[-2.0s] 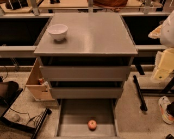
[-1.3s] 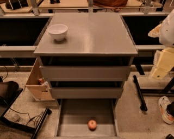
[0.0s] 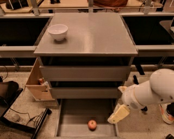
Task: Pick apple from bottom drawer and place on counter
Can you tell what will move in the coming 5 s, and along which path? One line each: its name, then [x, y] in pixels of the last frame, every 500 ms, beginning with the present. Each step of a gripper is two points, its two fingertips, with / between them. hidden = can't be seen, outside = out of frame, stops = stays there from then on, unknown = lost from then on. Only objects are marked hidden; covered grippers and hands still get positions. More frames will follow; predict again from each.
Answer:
robot gripper: [109, 121]/[118, 88] [102, 120]/[114, 91] [100, 117]/[114, 90] [101, 119]/[113, 93] [104, 122]/[114, 97] [105, 123]/[115, 99] [103, 123]/[114, 100] [100, 127]/[107, 105] [97, 129]/[103, 107] [95, 130]/[99, 109] [94, 131]/[97, 111]

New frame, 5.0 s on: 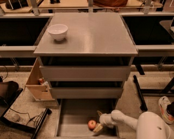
red apple: [92, 125] [92, 125] [92, 124] [92, 124] [92, 124] [95, 118] [98, 112] [99, 115] [103, 116] [109, 103] [111, 94]
robot gripper: [94, 131]/[97, 111] [92, 132]/[94, 114] [89, 129]/[90, 119] [89, 130]/[90, 119] [89, 130]/[90, 119] [92, 124]/[94, 113] [94, 118]/[97, 107] [95, 122]/[99, 109] [98, 124]/[103, 109] [102, 110]/[109, 96] [104, 100]/[112, 87]

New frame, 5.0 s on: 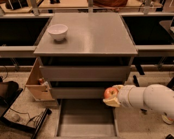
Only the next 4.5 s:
red apple: [111, 94] [109, 73] [108, 52] [104, 45] [100, 39] [97, 35] [98, 36] stops
robot gripper: [104, 100]/[112, 87] [102, 79]/[110, 67] [101, 58]/[108, 48] [98, 51]/[104, 41] [94, 44]/[100, 35] [92, 39]/[97, 31] [92, 39]/[97, 32] [92, 39]/[98, 30] [91, 39]/[100, 26] [91, 38]/[103, 21]

